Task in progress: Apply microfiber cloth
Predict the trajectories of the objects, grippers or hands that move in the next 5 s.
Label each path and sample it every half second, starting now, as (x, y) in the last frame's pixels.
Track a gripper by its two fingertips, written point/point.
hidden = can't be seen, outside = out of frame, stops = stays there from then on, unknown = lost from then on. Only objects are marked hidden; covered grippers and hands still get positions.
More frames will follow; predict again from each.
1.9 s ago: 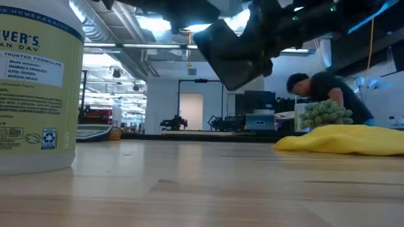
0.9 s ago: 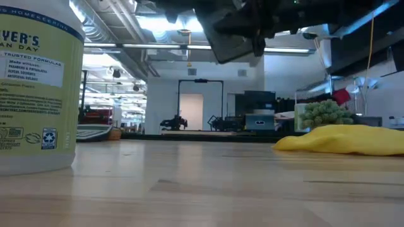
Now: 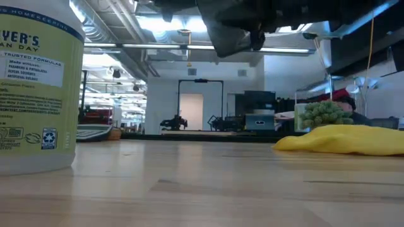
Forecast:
black smartphone: (221, 20) (224, 13) (225, 12) (225, 11) (226, 17) (227, 26) (220, 32) (210, 37) (195, 42) (178, 47) (164, 51)
spray bottle with yellow-green label: (27, 69) (27, 69) (27, 69) (27, 69) (27, 69) (27, 69) (27, 69) (27, 69) (36, 71) (47, 72) (55, 73)
left gripper: (210, 3)/(205, 0) (203, 0)/(197, 0) (203, 0)/(197, 0) (203, 0)/(196, 0) outside outside outside outside outside outside outside
right gripper: (216, 18)/(224, 10) (218, 8)/(226, 1) (217, 7)/(225, 0) (217, 6)/(225, 0) (218, 15)/(226, 7) (220, 28)/(229, 20) (212, 35)/(221, 25) (201, 39)/(210, 29) (190, 43)/(200, 33) (180, 46)/(189, 37) (172, 49)/(181, 39)

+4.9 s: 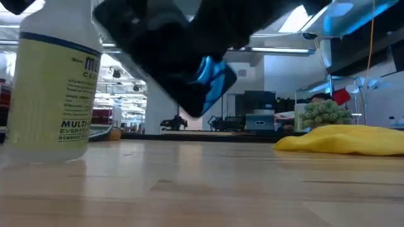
black smartphone: (164, 50) (165, 52) (165, 53) (165, 54) (166, 56) (167, 58) (165, 61) (156, 44) stops
spray bottle with yellow-green label: (56, 73) (49, 73) (43, 74) (36, 74) (39, 74) stops
right gripper: (172, 49)/(181, 40) (175, 46)/(183, 38) (178, 44)/(186, 36) (181, 41)/(189, 34) (183, 43)/(191, 35) (183, 45)/(191, 37) (176, 49)/(184, 41) (149, 44)/(160, 35) (142, 43)/(154, 35) (143, 44)/(155, 36) (144, 46)/(156, 38)

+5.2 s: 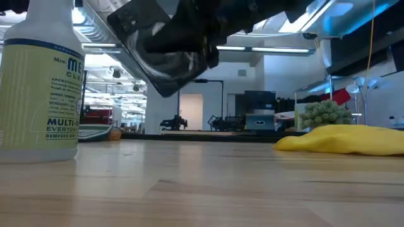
black smartphone: (156, 43) (163, 57) (164, 58) (146, 22) (128, 28) (120, 28) (119, 28) (119, 28) (124, 29) (136, 33) (136, 35)
spray bottle with yellow-green label: (41, 74) (43, 74) (44, 74) (37, 74) (36, 74) (35, 74) (31, 73) (33, 72) (28, 69) (9, 63) (19, 71)
left gripper: outside (30, 9)/(79, 0) (28, 0)/(88, 4) (28, 0)/(90, 3) (28, 0)/(90, 3) (28, 0)/(89, 3) (23, 0)/(83, 2) outside outside outside (25, 0)/(71, 5)
right gripper: (144, 47)/(156, 38) (151, 62)/(162, 53) (153, 64)/(164, 55) (129, 18)/(140, 9) (122, 25)/(131, 17) (114, 26)/(124, 19) (112, 26)/(122, 19) (112, 26)/(122, 19) (117, 28)/(127, 20) (128, 30)/(138, 23) (129, 32)/(139, 25)

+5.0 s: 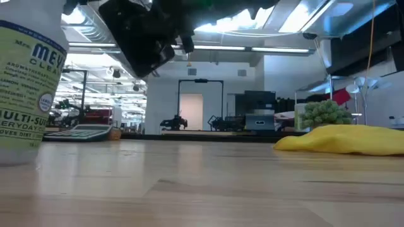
black smartphone: (136, 35) (139, 40) (139, 40) (157, 26) (184, 18) (211, 9) (220, 1) (226, 0) (226, 2) (224, 7) (212, 18)
spray bottle with yellow-green label: (19, 71) (9, 71) (4, 69) (1, 70) (0, 73) stops
left gripper: (25, 0)/(71, 5) (25, 0)/(60, 11) (12, 0)/(43, 15) (2, 0)/(27, 6) (0, 0)/(16, 2) (0, 0)/(8, 5) outside outside outside outside (205, 0)/(203, 0)
right gripper: (129, 32)/(139, 25) (131, 38)/(141, 30) (131, 38)/(141, 30) (148, 28)/(157, 20) (173, 18)/(183, 10) (201, 7)/(210, 1) (212, 2)/(220, 0) (213, 3)/(221, 0) (217, 1)/(225, 0) (223, 0)/(229, 0) (279, 53)/(290, 47)

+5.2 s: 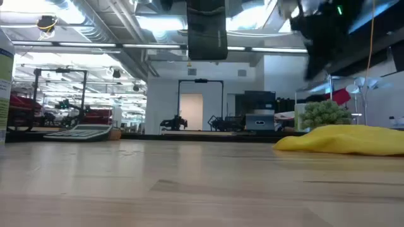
black smartphone: (206, 23) (207, 23) (210, 35) (213, 33) (218, 30) (221, 28) (220, 29) (218, 29) (216, 30) (216, 31) (215, 33)
yellow microfiber cloth: (346, 141) (344, 143) (270, 67) (220, 22) (215, 26) (224, 41) (232, 66) (230, 29) (220, 6) (216, 5) (213, 3)
left gripper: (205, 0)/(203, 0) (205, 0)/(203, 0) (215, 9)/(210, 3) (213, 8)/(208, 1) (216, 6)/(211, 1) (218, 4)/(213, 0) (219, 2)/(214, 0) (217, 3)/(212, 0) (215, 4)/(210, 0) stops
right gripper: (307, 79)/(321, 71) (347, 140)/(357, 139) (292, 49)/(300, 50) (227, 12)/(233, 6) (217, 17)/(223, 10) (226, 34)/(231, 28) (231, 64)/(236, 57) (230, 24)/(235, 22) (219, 0)/(225, 0) outside outside

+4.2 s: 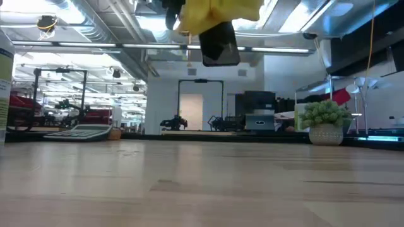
black smartphone: (216, 30) (215, 32) (215, 34) (212, 37) (211, 31) (213, 25) (212, 26) (215, 22) (215, 19) (217, 11) (216, 19)
yellow microfiber cloth: (218, 6) (215, 4) (211, 2) (217, 8) (253, 41) (227, 22) (205, 36) (214, 29) (219, 50) (273, 58) (220, 11)
right gripper: (218, 0)/(224, 0) outside outside (226, 0)/(232, 0) (254, 25)/(261, 22) (226, 6)/(233, 6) (209, 14)/(216, 12) (221, 5)/(228, 5) (219, 30)/(227, 30) (266, 30)/(275, 26) outside

